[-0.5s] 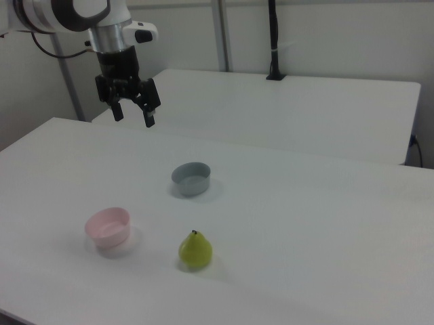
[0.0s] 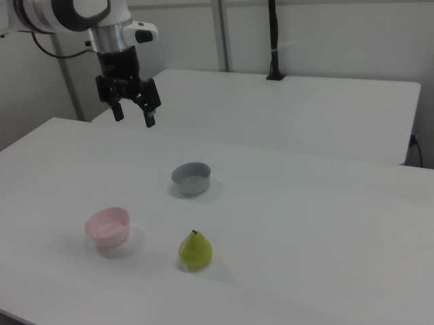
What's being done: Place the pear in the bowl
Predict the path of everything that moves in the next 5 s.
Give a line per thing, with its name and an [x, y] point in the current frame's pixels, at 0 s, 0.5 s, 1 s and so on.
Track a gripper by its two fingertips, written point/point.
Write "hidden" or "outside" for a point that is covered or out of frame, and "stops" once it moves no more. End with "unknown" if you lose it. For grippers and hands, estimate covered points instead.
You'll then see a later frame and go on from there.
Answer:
green pear: [195, 250] [195, 250] [195, 250] [195, 250] [195, 250] [195, 250] [196, 250] [191, 231] [183, 198] [175, 164] [131, 159]
gripper: [151, 126]/[123, 121] [162, 128]/[132, 123] [180, 152]/[145, 149] [193, 198]/[159, 196] [203, 232]/[170, 230] [211, 252]/[178, 249] [212, 256]/[181, 253] [212, 253]/[183, 250] [214, 213]/[184, 212] [191, 170]/[161, 170] [141, 156]/[115, 158]

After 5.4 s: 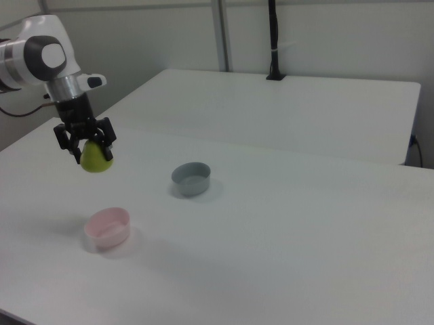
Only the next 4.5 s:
green pear: [96, 156] [99, 180] [101, 204] [106, 215] [107, 217] [110, 218] [113, 220] stops
gripper: [109, 160]/[84, 163] [109, 195]/[83, 197] [113, 212]/[88, 214] [120, 220]/[95, 221] [120, 221]/[95, 222] [121, 220]/[94, 221] [122, 218]/[93, 219] [122, 178]/[94, 180] [136, 135]/[108, 133] [142, 133]/[115, 130]

